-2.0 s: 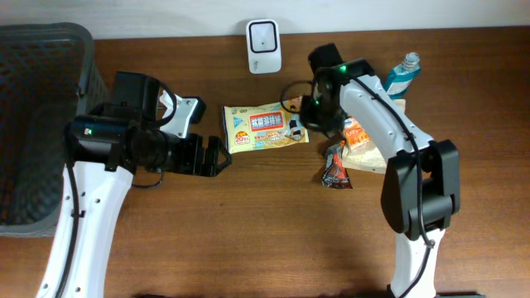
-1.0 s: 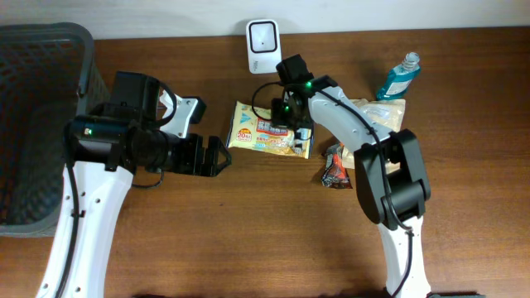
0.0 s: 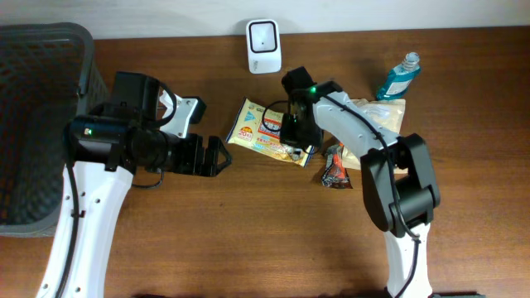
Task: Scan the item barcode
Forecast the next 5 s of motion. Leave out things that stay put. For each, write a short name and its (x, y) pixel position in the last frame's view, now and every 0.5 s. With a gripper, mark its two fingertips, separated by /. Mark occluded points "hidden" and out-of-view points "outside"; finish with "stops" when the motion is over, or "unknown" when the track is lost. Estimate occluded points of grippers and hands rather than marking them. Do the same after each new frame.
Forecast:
robot's right gripper: (293, 144)/(293, 144) (295, 131)/(295, 131) (284, 104)/(285, 104) (285, 117)/(285, 117) (288, 119)/(288, 119) (266, 121)/(266, 121) (263, 132)/(263, 132) (293, 113)/(294, 113) (299, 128)/(299, 128) (291, 98)/(291, 98) (266, 127)/(266, 127)

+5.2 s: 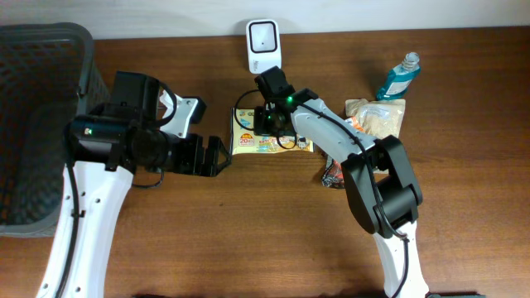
robot's left gripper: (191, 157)/(230, 159) (191, 157)/(230, 159) (191, 157)/(230, 159) (199, 139)/(237, 140) (239, 89)/(251, 91) (250, 115)/(250, 115) (251, 124)/(251, 124) (203, 104)/(227, 100) (172, 117)/(210, 104) (169, 127)/(206, 113) (169, 127)/(206, 113)
robot's right gripper: (266, 129)/(266, 129) (276, 95)/(312, 102) (343, 85)/(379, 103) (345, 85)/(380, 103) (345, 85)/(380, 103) (345, 85)/(380, 103) (345, 85)/(380, 103) (345, 85)/(380, 103) (335, 86)/(369, 104) (299, 111)/(331, 118) (293, 127)/(309, 129)

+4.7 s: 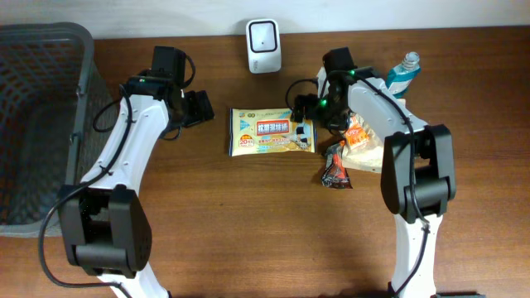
yellow wet wipes pack: (272, 131) (285, 126) (319, 111) (316, 122) (327, 112) (332, 107) (324, 109) (310, 115) (298, 123) (285, 131) (278, 137)
robot's right gripper: (293, 120)/(324, 126) (297, 130)/(298, 130) (334, 89)/(334, 89) (323, 98)/(323, 98) (332, 93)/(332, 93) (335, 83)/(335, 83) (325, 86)/(325, 86) (283, 97)/(283, 97) (243, 107)/(271, 101) (285, 95)/(297, 95) (286, 117)/(286, 117)

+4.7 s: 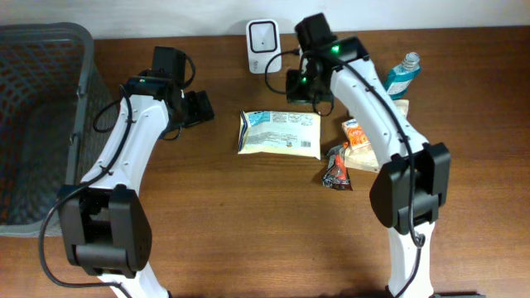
robot's left gripper: (169, 127)/(206, 113) (169, 127)/(206, 113) (169, 127)/(206, 113) (169, 127)/(206, 113) (169, 128)/(206, 113) (169, 128)/(206, 113) (169, 127)/(206, 113) (169, 127)/(206, 113) (169, 127)/(206, 113) (171, 124)/(207, 110) (236, 148)/(269, 139)
robot's right gripper: (296, 99)/(296, 99) (273, 127)/(273, 127) (274, 127)/(274, 127) (256, 147)/(256, 147) (260, 132)/(260, 132) (257, 120)/(257, 120) (265, 129)/(265, 129) (305, 122)/(305, 122) (300, 144)/(300, 144) (344, 102)/(368, 107) (360, 89)/(404, 92)

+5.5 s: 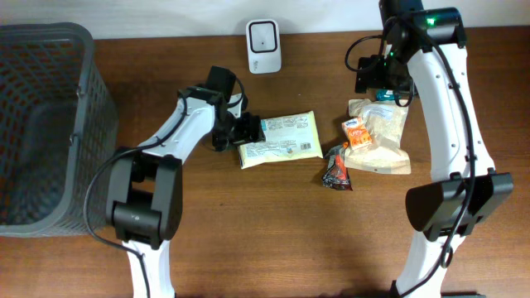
yellow wet wipes pack: (278, 139) (270, 131) (210, 100) (182, 94) (176, 108) (189, 115) (218, 131) (229, 128) (241, 125) (245, 124) (245, 124)
robot's left gripper: (238, 145)/(265, 138) (243, 145)/(243, 145) (175, 69)/(175, 69) (161, 85)/(161, 85) (138, 96)/(138, 96) (195, 109)/(195, 109) (267, 113)/(267, 113) (272, 111)/(287, 110) (177, 97)/(214, 90) (158, 100)/(198, 90) (151, 101)/(191, 89)
robot's right gripper: (363, 88)/(407, 92) (363, 88)/(407, 92) (363, 88)/(407, 92) (363, 88)/(407, 92) (363, 88)/(407, 92) (363, 88)/(407, 92) (363, 88)/(407, 92) (363, 88)/(407, 92) (363, 88)/(407, 92) (341, 61)/(381, 67) (253, 116)/(271, 106)

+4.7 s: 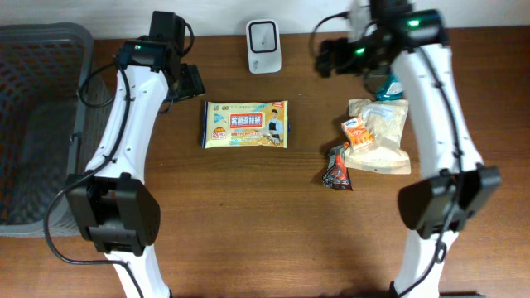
yellow wet wipes pack: (245, 124) (245, 124) (254, 128) (263, 132) (262, 132) (263, 126) (269, 112) (277, 120) (280, 128) (279, 127) (278, 118)
robot's right gripper: (310, 70)/(346, 68) (245, 111)/(260, 103) (252, 133)/(271, 122) (267, 131)/(292, 119) (245, 142)/(264, 117) (257, 137)/(266, 126) (268, 103)/(268, 103) (270, 102)/(270, 102) (260, 123)/(293, 111) (265, 135)/(297, 126) (276, 133)/(285, 130)

